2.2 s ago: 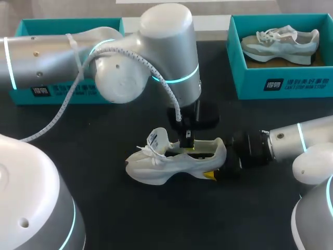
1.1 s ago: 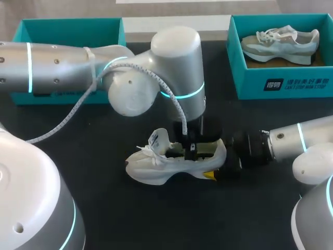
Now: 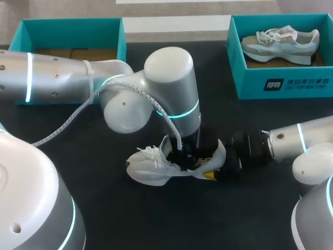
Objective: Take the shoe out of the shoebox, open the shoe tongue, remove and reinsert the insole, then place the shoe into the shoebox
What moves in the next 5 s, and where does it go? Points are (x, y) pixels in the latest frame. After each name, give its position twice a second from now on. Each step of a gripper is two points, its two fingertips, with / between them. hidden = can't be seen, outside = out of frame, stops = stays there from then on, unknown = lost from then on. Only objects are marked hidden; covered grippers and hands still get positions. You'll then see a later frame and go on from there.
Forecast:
blue and black insole: (176, 161) (176, 161) (176, 160) (178, 156) (182, 151) (184, 149) (185, 149) (187, 148) (193, 147) (196, 138) (199, 129)
robot's left gripper: (191, 166)/(190, 174) (189, 168)/(189, 172) (184, 164)/(184, 165) (180, 157)/(180, 157) (185, 146)/(185, 147) (197, 142)/(197, 144) (201, 140)/(201, 152) (199, 143)/(200, 154) (205, 146)/(205, 148) (214, 131)/(214, 132) (209, 119)/(209, 120)

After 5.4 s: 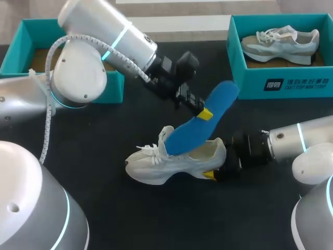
blue and black insole: (201, 121) (214, 108) (215, 105) (217, 109) (222, 113) (218, 114) (206, 113) (201, 113) stops
robot's left gripper: (210, 118)/(210, 119) (223, 96)/(224, 97) (224, 92)/(224, 92) (225, 98)/(226, 98) (232, 98)/(232, 98) (223, 95)/(223, 95) (212, 96)/(212, 96) (208, 98)/(208, 97) stops
robot's right gripper: (204, 176)/(204, 155) (204, 176)/(204, 155) (204, 176)/(204, 155) (204, 176)/(204, 155) (204, 176)/(204, 155) (204, 176)/(204, 155) (204, 176)/(204, 155) (204, 176)/(204, 155) (204, 176)/(204, 154) (209, 173)/(209, 149) (216, 170)/(215, 145)

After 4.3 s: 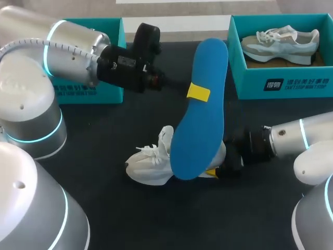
white sneaker: (175, 161) (176, 161) (176, 161) (176, 161) (176, 161) (176, 161) (176, 161) (176, 161) (176, 161) (177, 157) (182, 155)
robot's right gripper: (206, 174)/(206, 150) (214, 172)/(213, 148) (218, 166)/(217, 141) (221, 164)/(219, 138) (221, 157)/(219, 132) (221, 152)/(218, 128) (205, 149)/(204, 125) (192, 154)/(191, 133) (188, 155)/(188, 149) (191, 154)/(191, 154) (196, 155)/(197, 155)

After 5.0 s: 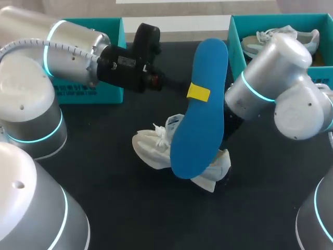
white sneaker: (182, 155) (184, 154) (185, 151) (187, 147) (183, 154) stops
robot's right gripper: (196, 155)/(197, 155) (198, 159)/(198, 159) (203, 159)/(203, 159) (199, 156)/(199, 156) (193, 163)/(194, 163) (184, 153)/(204, 160) (194, 148)/(215, 158) (200, 128)/(218, 139) (215, 111)/(223, 125) (228, 103)/(229, 119) (231, 106)/(232, 122)

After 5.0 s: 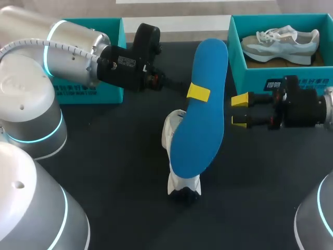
blue and black insole: (200, 113) (200, 110) (192, 110) (188, 111) (185, 111) (183, 111) (177, 117) (175, 125) (184, 128) (196, 131) (202, 129)
robot's left gripper: (208, 98)/(208, 98) (207, 100)/(207, 100) (196, 111)/(196, 113) (186, 107)/(186, 109) (185, 110)/(185, 112) (184, 114)/(184, 116) (176, 122)/(176, 124) (173, 134)/(173, 135) (185, 138)/(185, 139) (197, 139)/(196, 140) (204, 140)/(204, 140)
robot's right gripper: (231, 106)/(232, 122) (231, 106)/(232, 122) (231, 106)/(232, 122) (231, 106)/(232, 122) (231, 106)/(232, 122) (231, 106)/(232, 121) (231, 106)/(232, 121) (231, 106)/(232, 122) (218, 109)/(219, 126) (205, 111)/(205, 125) (201, 114)/(201, 121)

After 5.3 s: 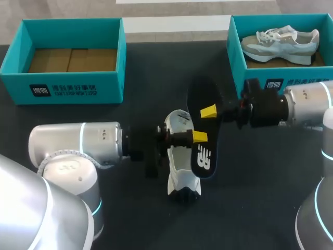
blue and black insole: (204, 127) (206, 128) (210, 131) (208, 133) (206, 134) stops
robot's left gripper: (206, 140)/(206, 141) (206, 137)/(205, 143) (190, 126)/(184, 142) (187, 120)/(172, 135) (189, 115)/(168, 129) (202, 113)/(175, 126) (206, 112)/(172, 119) (210, 116)/(175, 120) (218, 119)/(182, 120) (225, 119)/(189, 122) (214, 115)/(179, 125)
robot's right gripper: (201, 117)/(201, 120) (201, 119)/(201, 120) (206, 122)/(206, 123) (204, 124)/(204, 125) (201, 125)/(201, 126) (200, 124)/(200, 125) stops

